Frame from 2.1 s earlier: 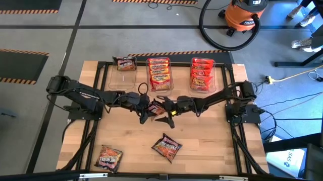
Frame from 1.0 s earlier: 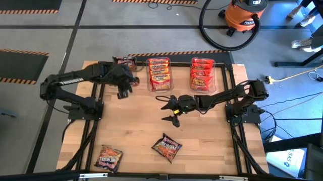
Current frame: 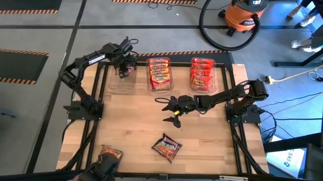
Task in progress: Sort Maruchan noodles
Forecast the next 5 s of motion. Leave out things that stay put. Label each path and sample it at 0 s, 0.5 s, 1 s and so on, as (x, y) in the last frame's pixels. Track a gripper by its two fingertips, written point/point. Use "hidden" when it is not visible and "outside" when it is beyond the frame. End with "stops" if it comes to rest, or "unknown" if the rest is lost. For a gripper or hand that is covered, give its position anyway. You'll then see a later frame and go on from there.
robot's left gripper: (125, 68)/(126, 73) (126, 69)/(127, 73) (127, 70)/(128, 74) (127, 68)/(128, 73) (126, 62)/(128, 68) (127, 60)/(129, 65) (131, 55)/(135, 59) (149, 80)/(150, 85) (152, 108)/(153, 115) (152, 135)/(153, 143) (155, 149)/(155, 156)
robot's right gripper: (163, 120)/(162, 111) (163, 120)/(162, 111) (162, 120)/(162, 111) (162, 120)/(162, 111) (163, 121)/(162, 112) (163, 121)/(162, 112) (162, 119)/(162, 110) (164, 124)/(163, 115) (168, 139)/(167, 129) (173, 146)/(174, 137) (174, 147)/(175, 138)

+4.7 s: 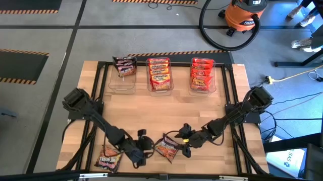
black spicy noodle packet: (167, 148) (167, 148) (167, 148) (163, 147) (163, 146) (163, 146) (162, 146) (161, 146) (159, 144) (155, 131) (152, 123)
robot's left gripper: (153, 144)/(153, 152) (155, 148)/(155, 156) (156, 146)/(156, 153) (153, 141)/(153, 148) (155, 144)/(156, 151) (156, 144)/(156, 151) (156, 144)/(157, 151) (156, 144)/(157, 151) (148, 142)/(148, 149) (147, 126)/(147, 133) (149, 112)/(150, 118)
robot's right gripper: (174, 147)/(175, 138) (174, 147)/(175, 138) (173, 152)/(174, 143) (173, 143)/(176, 136) (169, 148)/(172, 142) (167, 146)/(171, 141) (160, 150)/(164, 145) (159, 149)/(161, 145) (158, 149)/(159, 145) (159, 141)/(158, 136) (157, 124)/(156, 120)

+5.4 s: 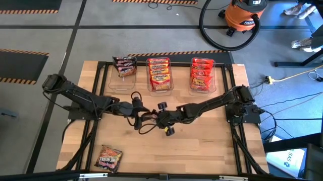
black spicy noodle packet: (149, 117) (148, 118) (150, 117) (155, 115) (160, 111) (160, 107) (160, 107) (161, 109) (161, 110) (157, 111) (157, 111)
robot's left gripper: (150, 111)/(151, 118) (151, 116)/(151, 124) (152, 118)/(152, 122) (152, 116)/(152, 121) (159, 111)/(159, 116) (161, 105)/(161, 110) (161, 106)/(161, 111) (156, 106)/(156, 114) (148, 95)/(149, 105) (159, 102)/(159, 112) (161, 106)/(160, 115)
robot's right gripper: (158, 122)/(156, 117) (152, 124)/(151, 119) (152, 124)/(151, 117) (170, 118)/(170, 108) (167, 119)/(167, 109) (163, 114)/(164, 104) (162, 112)/(162, 107) (162, 113)/(162, 108) (163, 113)/(164, 109) (161, 115)/(161, 111) (161, 116)/(162, 111)

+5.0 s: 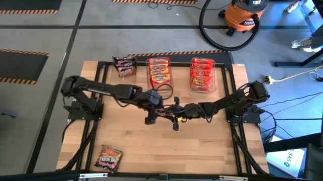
black spicy noodle packet: (157, 111) (157, 111) (155, 110) (146, 101) (129, 81) (127, 72) stops
robot's left gripper: (161, 106)/(160, 115) (159, 109)/(159, 116) (159, 111)/(159, 114) (146, 102)/(145, 106) (126, 78)/(127, 81) (124, 72)/(125, 74) (127, 75)/(128, 77) (129, 76)/(130, 79) (128, 73)/(129, 77) (128, 69)/(129, 73) (126, 69)/(128, 73)

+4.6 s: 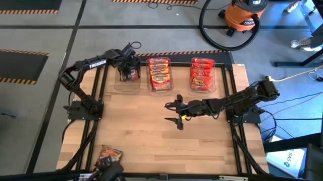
black spicy noodle packet: (109, 158) (109, 158) (109, 158) (109, 158) (109, 158) (109, 158) (109, 158) (113, 153) (137, 141) (152, 140) (161, 139)
robot's left gripper: (127, 69)/(128, 74) (126, 69)/(127, 73) (127, 64)/(128, 69) (136, 88)/(136, 92) (129, 116)/(130, 120) (117, 146)/(120, 150) (106, 161)/(111, 164) (110, 155)/(113, 159) (137, 143)/(135, 148) (161, 139)/(159, 145) (155, 152)/(155, 158)
robot's right gripper: (164, 118)/(165, 108) (164, 118)/(165, 108) (164, 118)/(165, 108) (164, 119)/(164, 108) (166, 128)/(165, 118) (166, 141)/(165, 131) (166, 144)/(165, 133) (166, 144)/(165, 133) (167, 144)/(165, 133) (167, 144)/(166, 133) (165, 130)/(167, 121)

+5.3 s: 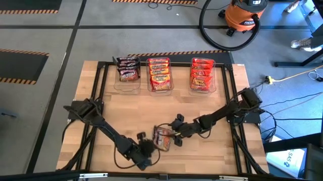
black spicy noodle packet: (162, 138) (167, 152) (167, 152) (166, 148) (162, 134) (157, 120) (156, 121) stops
robot's left gripper: (153, 146)/(154, 151) (148, 126)/(150, 131) (155, 149)/(155, 155) (157, 153)/(158, 159) (149, 125)/(151, 130) (155, 135)/(157, 140) (152, 138)/(154, 143) (155, 137)/(157, 142) (156, 135)/(158, 140) (157, 135)/(159, 140) (156, 133)/(158, 137)
robot's right gripper: (167, 135)/(168, 126) (172, 150)/(172, 140) (174, 142)/(176, 132) (175, 144)/(176, 135) (179, 142)/(180, 133) (171, 118)/(175, 110) (170, 125)/(173, 117) (167, 130)/(169, 121) (162, 115)/(165, 107) (157, 116)/(160, 108) (157, 118)/(159, 111)

